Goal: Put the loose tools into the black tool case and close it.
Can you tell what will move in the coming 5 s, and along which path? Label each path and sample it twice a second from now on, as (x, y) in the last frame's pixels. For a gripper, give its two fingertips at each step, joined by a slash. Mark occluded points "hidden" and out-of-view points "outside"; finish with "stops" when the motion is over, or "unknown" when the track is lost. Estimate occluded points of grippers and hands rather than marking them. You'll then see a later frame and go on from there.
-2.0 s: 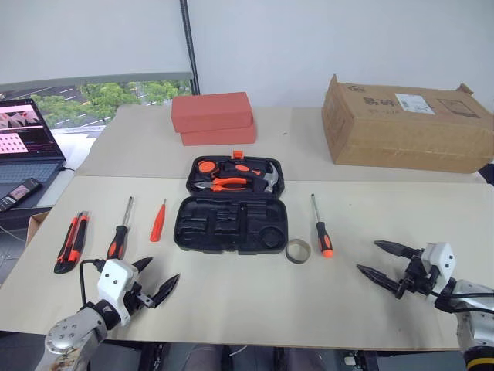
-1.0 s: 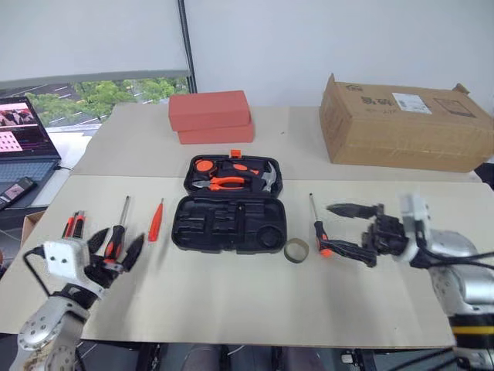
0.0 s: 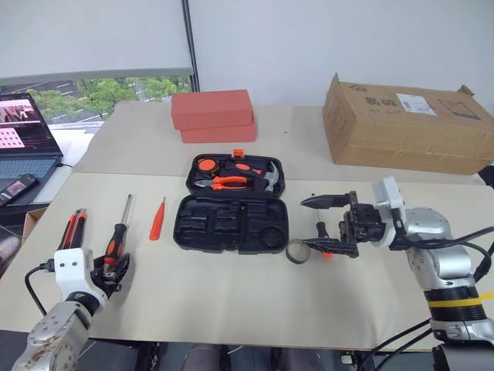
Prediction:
black and orange screwdriver: (119, 231) (123, 209) (204, 192) (225, 202) (222, 204) stops
red and black utility knife: (71, 240) (71, 240) (71, 240) hidden hidden hidden hidden (61, 244) stops
left gripper: (99, 258)/(128, 254) (108, 236)/(127, 234) (171, 202)/(179, 214) (190, 197)/(194, 209) (190, 198)/(193, 209) (194, 180)/(198, 199) (203, 175)/(208, 194) (217, 192)/(218, 203) (216, 179)/(219, 197) (216, 165)/(219, 191) (216, 185)/(210, 221)
right gripper: (300, 202)/(302, 241) (298, 199)/(297, 237) (313, 196)/(308, 231) (323, 204)/(314, 238) (333, 194)/(320, 227) (333, 197)/(320, 230) (330, 198)/(318, 232) (329, 202)/(315, 232) (332, 208)/(314, 230) (335, 215)/(313, 229) (324, 225)/(306, 235)

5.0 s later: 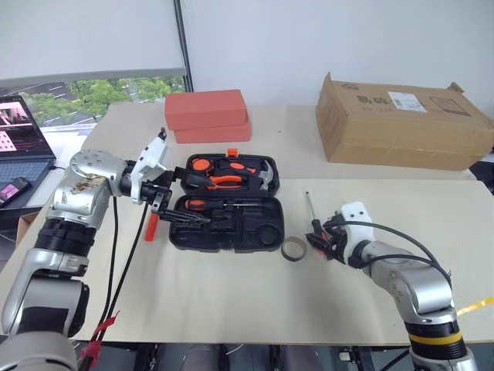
black and orange screwdriver: (316, 225) (314, 189) (241, 203) (239, 215) (235, 214) (234, 214) (234, 215) (237, 214) (240, 213) stops
red voltage tester pen: (153, 221) (147, 223) (147, 223) (145, 224) (145, 224) (146, 224) (146, 224) (149, 222) (151, 221) (152, 217) (167, 205)
red and black utility knife: (63, 243) hidden (56, 249) (53, 250) (53, 250) (54, 250) (55, 249) (59, 246) (61, 244) stops
left gripper: (216, 185)/(210, 221) (202, 186)/(200, 222) (151, 209)/(161, 243) (144, 217)/(158, 250) (143, 213)/(157, 246) (144, 211)/(157, 243) (140, 218)/(158, 242) (130, 234)/(159, 239) (134, 237)/(164, 234) (142, 227)/(163, 224) (158, 209)/(167, 213)
right gripper: (324, 225)/(306, 235) (324, 195)/(315, 201) (256, 197)/(255, 212) (251, 202)/(249, 223) (240, 183)/(236, 206) (236, 198)/(235, 207) (242, 200)/(241, 211) (259, 179)/(256, 204) (273, 173)/(269, 206) (275, 172)/(273, 207) (282, 167)/(279, 202)

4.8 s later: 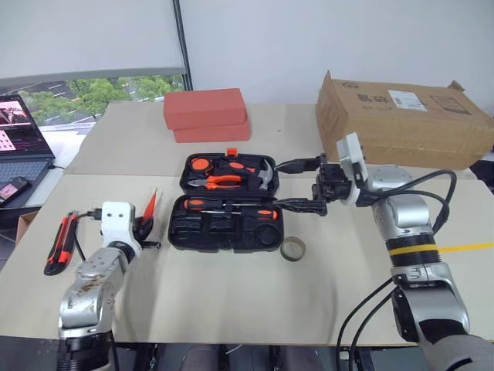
red voltage tester pen: (147, 213) (198, 195) (206, 216) (202, 216) (202, 218) stops
left gripper: (140, 219)/(152, 219) (185, 196)/(189, 206) (193, 208)/(194, 220) (192, 209)/(192, 221) (197, 207)/(193, 223) (200, 201)/(198, 210) (204, 204)/(204, 209) (207, 212)/(206, 216) (205, 216)/(204, 220) (205, 218)/(204, 222) (201, 195)/(200, 199)
right gripper: (274, 168)/(272, 203) (293, 166)/(288, 199) (300, 169)/(292, 203) (302, 171)/(294, 205) (302, 170)/(293, 203) (302, 170)/(293, 203) (301, 170)/(293, 204) (300, 171)/(293, 204) (300, 170)/(292, 204) (299, 167)/(292, 201) (294, 165)/(288, 199)

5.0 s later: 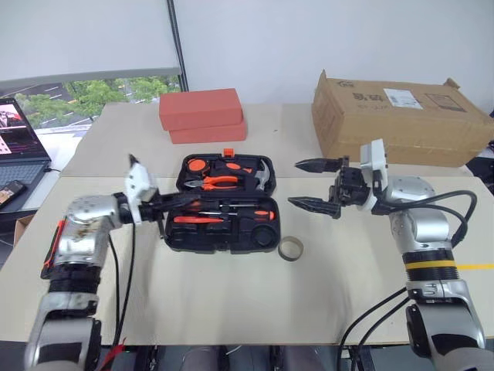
red and black utility knife: (59, 246) (63, 243) (61, 243) (58, 243) (119, 206) (219, 207) (213, 230) (213, 234) (213, 235) stops
left gripper: (201, 195)/(200, 199) (60, 205)/(100, 211) (48, 239)/(84, 236) (46, 249)/(71, 246) (113, 206)/(128, 212) (210, 207)/(215, 220) (201, 225)/(203, 239) (212, 212)/(207, 237) (225, 216)/(221, 232) (233, 223)/(231, 229) (238, 217)/(236, 222)
right gripper: (294, 165)/(288, 199) (274, 169)/(272, 203) (266, 170)/(265, 204) (264, 170)/(264, 205) (272, 171)/(271, 206) (294, 179)/(290, 213) (302, 184)/(295, 217) (301, 182)/(295, 216) (299, 181)/(293, 214) (299, 183)/(293, 216) (301, 184)/(295, 217)

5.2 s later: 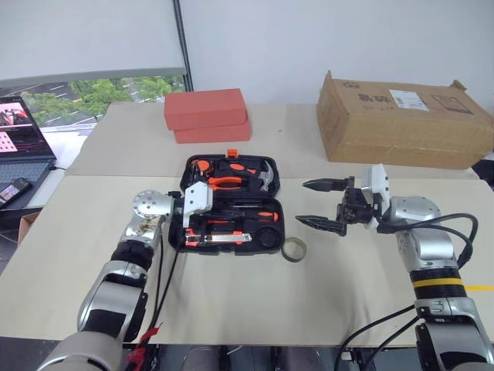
roll of tape: (294, 250) (294, 250) (294, 250) (293, 248) (291, 248) (293, 250) (291, 248) (279, 238) (272, 233) (268, 236) (266, 237)
left gripper: (240, 213)/(239, 217) (235, 225)/(234, 240) (238, 230)/(236, 234) (236, 231)/(235, 235) (232, 230)/(229, 238) (222, 223)/(217, 249) (209, 219)/(205, 260) (200, 220)/(200, 260) (192, 217)/(196, 258) (192, 219)/(197, 259) (165, 182)/(182, 200)
right gripper: (302, 184)/(295, 217) (302, 184)/(295, 217) (302, 184)/(295, 217) (302, 185)/(295, 218) (299, 204)/(293, 237) (292, 237)/(290, 265) (285, 250)/(284, 266) (277, 240)/(273, 252) (271, 230)/(265, 244) (263, 211)/(260, 245) (278, 182)/(263, 198)

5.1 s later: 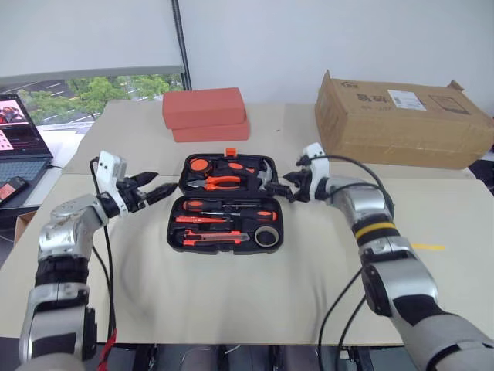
black and orange screwdriver: (220, 206) (214, 207) (210, 209) (209, 210) (207, 212) (205, 214) (210, 212) (224, 205) (231, 201) hidden hidden
black and orange screwdriver: (239, 215) (235, 216) (230, 217) (229, 219) (228, 221) (227, 223) (231, 221) (245, 213) (252, 207) hidden hidden
red voltage tester pen: (203, 220) (197, 222) (192, 224) (191, 226) (189, 228) (187, 231) (192, 229) (208, 222) (217, 217) hidden hidden
red and black utility knife: (213, 238) (207, 240) (203, 242) (202, 244) (200, 247) (198, 249) (204, 247) (221, 239) (231, 233) hidden hidden
roll of tape: (266, 237) (262, 238) (258, 239) (257, 241) (255, 243) (254, 246) (260, 243) (275, 233) (283, 226) hidden hidden
black tool case: (227, 205) (221, 206) (217, 206) (215, 207) (213, 208) (212, 208) (216, 204) (231, 192) (242, 200) (249, 218) (249, 218)
left gripper: (158, 173)/(178, 185) (163, 175)/(177, 178) (169, 176)/(176, 179) (166, 176)/(172, 179) (164, 178)/(169, 181) (161, 179)/(166, 183) (164, 177)/(168, 181) (174, 170)/(177, 174) (180, 190)/(183, 199) (178, 200)/(184, 215) (178, 169)/(186, 182)
right gripper: (283, 176)/(264, 186) (267, 173)/(262, 177) (270, 177)/(265, 181) (270, 178)/(265, 182) (269, 179)/(264, 183) (268, 180)/(263, 184) (273, 177)/(268, 181) (286, 169)/(282, 173) (303, 183)/(298, 192) (308, 221)/(303, 237) (296, 239)/(291, 255)

